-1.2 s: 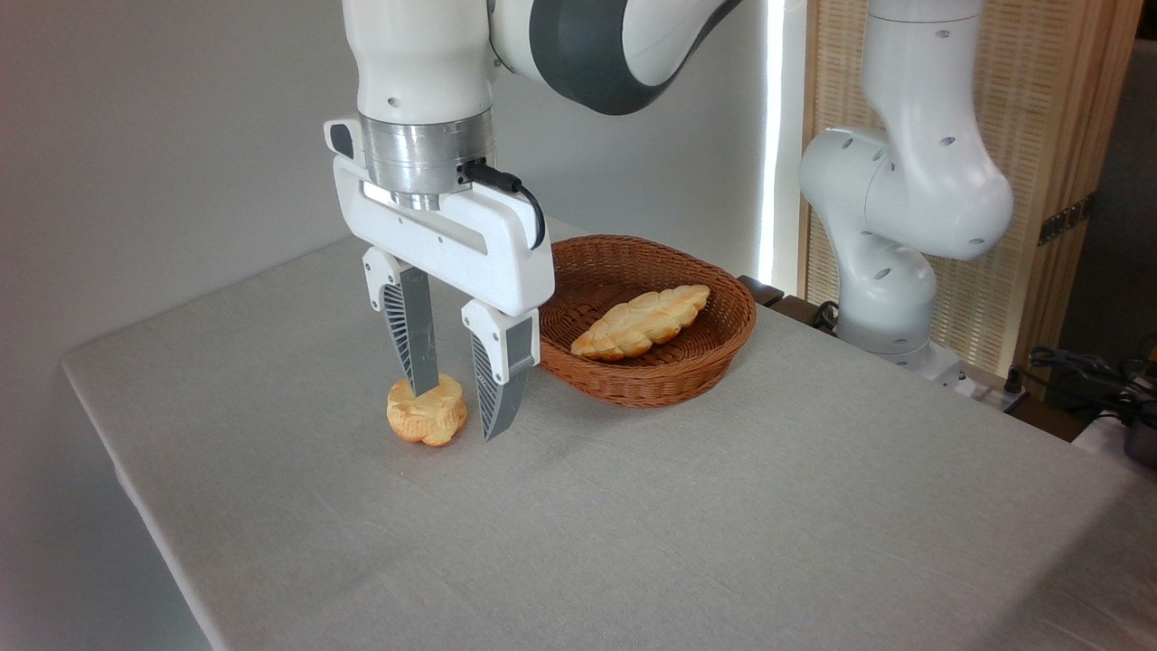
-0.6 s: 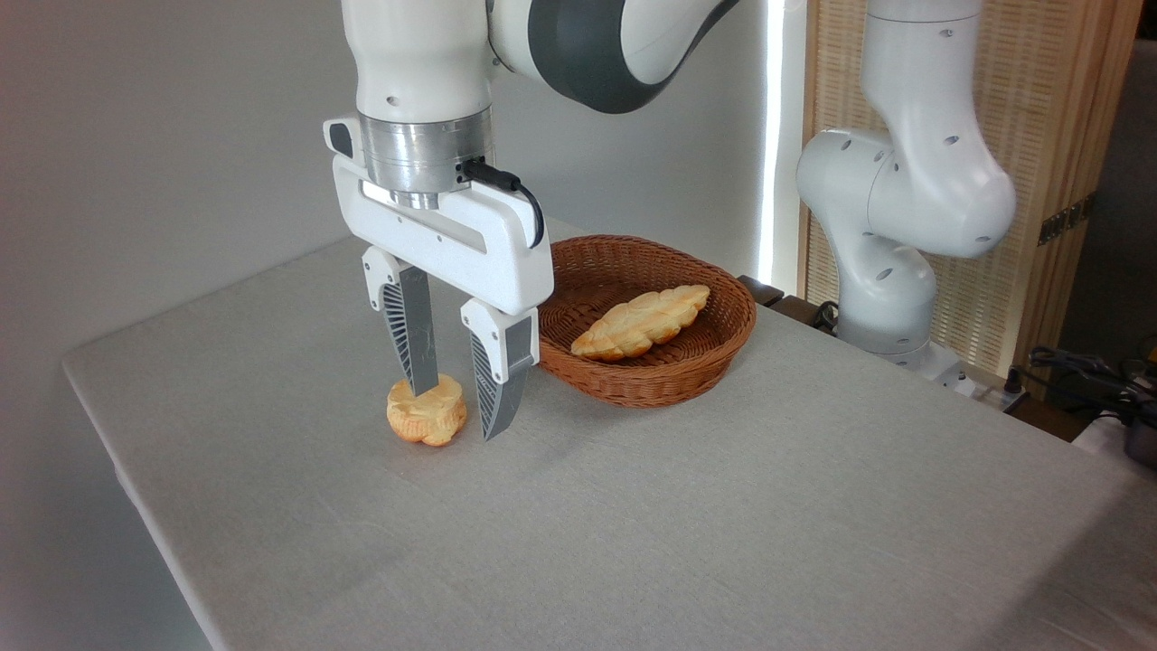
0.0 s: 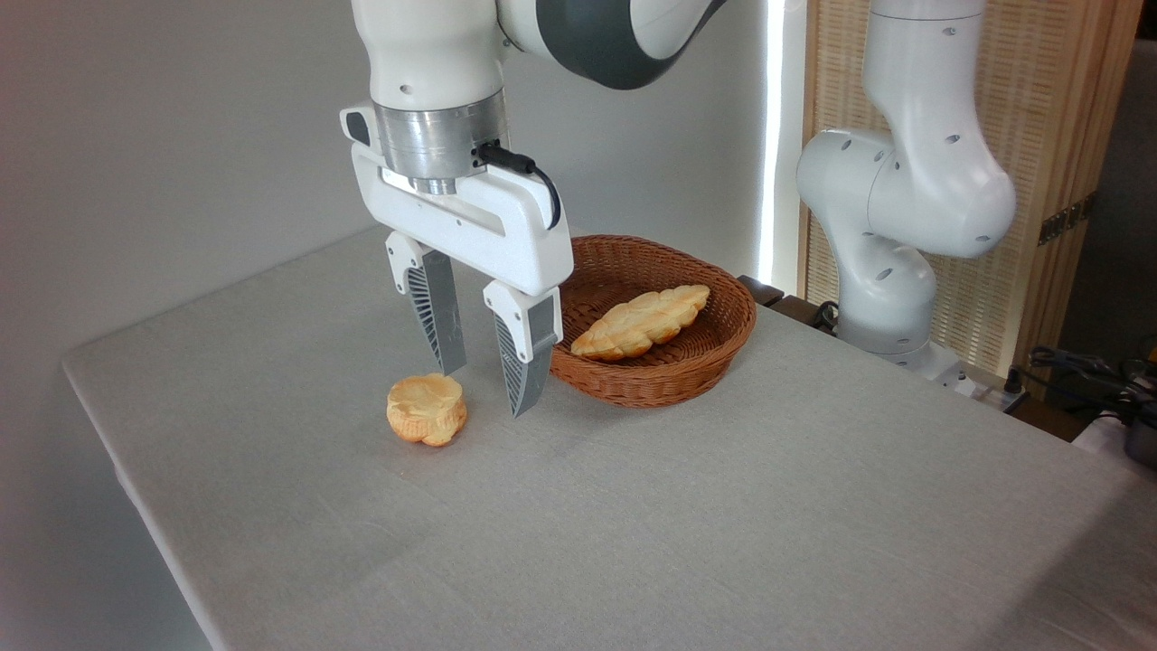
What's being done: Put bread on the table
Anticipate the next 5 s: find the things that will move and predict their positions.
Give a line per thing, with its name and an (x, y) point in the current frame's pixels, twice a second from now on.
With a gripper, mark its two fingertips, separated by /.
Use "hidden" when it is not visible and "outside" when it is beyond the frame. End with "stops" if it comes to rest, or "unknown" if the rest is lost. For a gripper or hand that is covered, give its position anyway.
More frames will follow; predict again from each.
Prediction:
robot gripper: (450, 373)/(517, 416) (515, 327)/(573, 371) (577, 289)/(620, 327) (618, 294)/(652, 331) (635, 297)/(663, 333) (635, 302)/(659, 339) (632, 310)/(654, 347) (631, 313)/(650, 345) (631, 314)/(649, 346) (628, 316)/(645, 344) (616, 302)/(631, 328)

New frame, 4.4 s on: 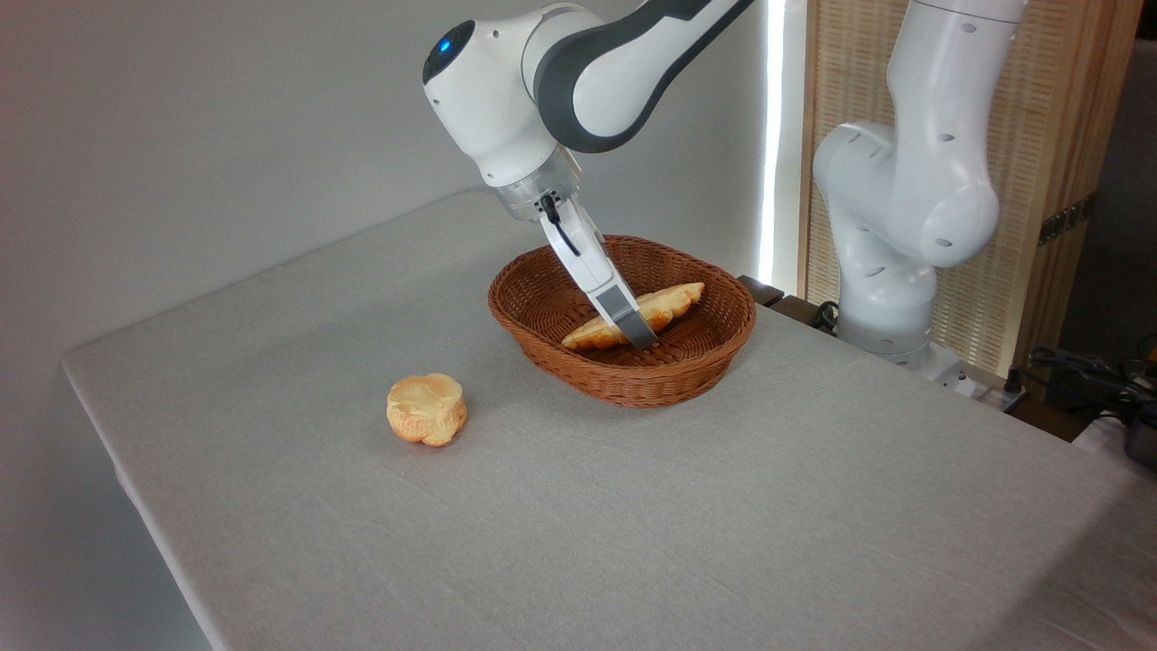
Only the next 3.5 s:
long oval bread loaf: (634, 316) (625, 309) (615, 301) (594, 275) (553, 313) (515, 385) (507, 400) (506, 400)
robot gripper: (631, 318)/(647, 347) (618, 305)/(634, 331) (605, 291)/(620, 316) (585, 262)/(598, 285) (534, 289)/(547, 309) (479, 339)/(490, 356) (464, 350)/(479, 373) (460, 371)/(507, 413)

